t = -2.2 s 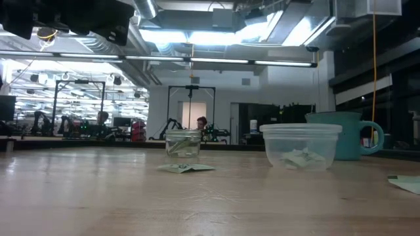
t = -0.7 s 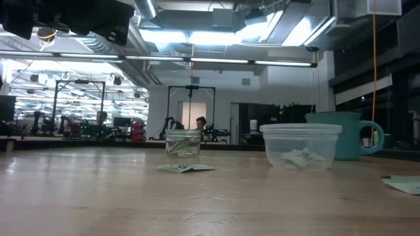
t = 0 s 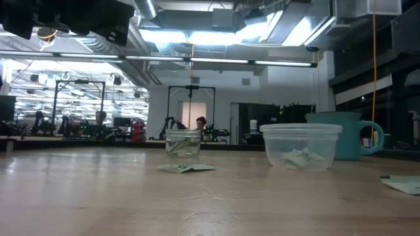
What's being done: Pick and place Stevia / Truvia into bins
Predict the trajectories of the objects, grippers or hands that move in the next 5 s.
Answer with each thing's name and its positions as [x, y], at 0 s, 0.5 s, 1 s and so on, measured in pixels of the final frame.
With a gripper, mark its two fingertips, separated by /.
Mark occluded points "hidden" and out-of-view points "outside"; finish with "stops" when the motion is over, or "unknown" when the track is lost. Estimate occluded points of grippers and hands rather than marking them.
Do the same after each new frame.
pale green sweetener packet: [408, 185] [408, 185] [376, 137] [344, 89] [314, 55] [295, 75] [296, 106] [293, 124] [295, 136] [297, 148] [298, 151]
robot's left gripper: [131, 11]/[131, 11] [131, 11]/[131, 10] [131, 11]/[131, 11] [131, 12]/[131, 12] [131, 15]/[130, 15] [140, 30]/[140, 29] [141, 34]/[140, 34] [141, 34]/[140, 34] [139, 39]/[139, 39] [141, 39]/[139, 37] [150, 49]/[140, 38]
robot's right gripper: outside outside outside [382, 121]/[382, 121] [325, 64]/[325, 64] [303, 86]/[303, 86] [310, 117]/[310, 117] [309, 131]/[308, 131] [308, 130]/[305, 130] [298, 81]/[296, 81] [298, 40]/[298, 40]

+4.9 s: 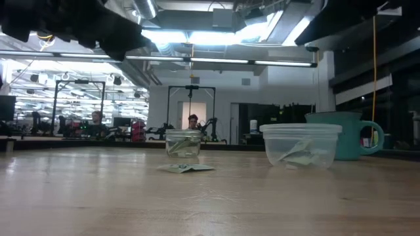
pale green sweetener packet: [186, 168] [186, 168] [186, 168] [186, 168] [186, 168] [185, 164] [161, 159] [169, 82] [187, 61] [199, 41] [210, 24]
robot's left gripper: [149, 40]/[141, 30] [164, 78]/[153, 65] [169, 130]/[160, 128] [165, 161]/[158, 166] [167, 167]/[161, 173] [161, 173]/[158, 175] [144, 160]/[144, 160] [150, 88]/[150, 88] [173, 69]/[173, 69] [183, 52]/[183, 52] [194, 36]/[194, 36]
robot's right gripper: [297, 42]/[297, 42] [296, 49]/[296, 49] [296, 48]/[295, 48] [295, 46]/[295, 46] [295, 46]/[295, 47] [295, 46]/[295, 47] [295, 47]/[295, 47] [296, 63]/[296, 63] [259, 44]/[258, 45] [239, 41]/[237, 44] [231, 13]/[226, 20]

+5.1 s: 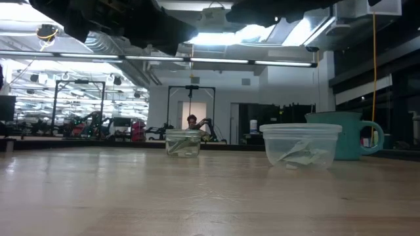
pale green sweetener packet: [212, 21] [216, 9] [222, 5] [226, 5] [235, 26] [257, 59] [279, 92] [297, 121] [298, 132] [299, 143] [300, 150]
robot's left gripper: [195, 33]/[195, 33] [202, 16]/[202, 16] [207, 10]/[207, 10] [205, 5]/[205, 4] [197, 39]/[195, 38] [161, 68]/[161, 68] [160, 72]/[160, 72] [159, 72]/[159, 72] [159, 72]/[159, 72] [159, 72]/[159, 72] [148, 52]/[148, 52]
robot's right gripper: [231, 9]/[225, 16] outside/[221, 7] outside outside [239, 25]/[239, 25] [282, 71]/[282, 71] [298, 97]/[298, 97] [293, 120]/[293, 120] [295, 132]/[293, 130] [288, 89]/[285, 89] [295, 41]/[295, 41]

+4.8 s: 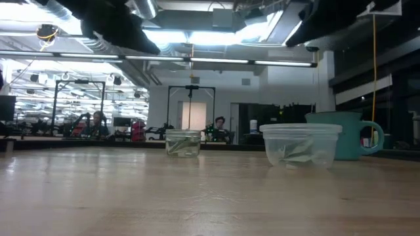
robot's left gripper: [158, 54]/[158, 54] [134, 54]/[134, 54] [119, 53]/[119, 53] [115, 50]/[115, 50] [115, 58]/[115, 58] [116, 64]/[116, 64] stops
robot's right gripper: [288, 46]/[287, 46] [296, 48]/[296, 48] [295, 24]/[295, 24] [303, 28]/[303, 28] [310, 34]/[310, 34] [309, 29]/[309, 29] [312, 30]/[312, 30] [324, 41]/[324, 41] [325, 56]/[324, 56] [325, 60]/[324, 61] [326, 67]/[325, 68]

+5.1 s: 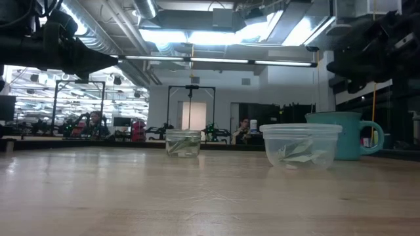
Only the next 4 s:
robot's right gripper: [328, 66]/[327, 67] [343, 48]/[341, 50] stops

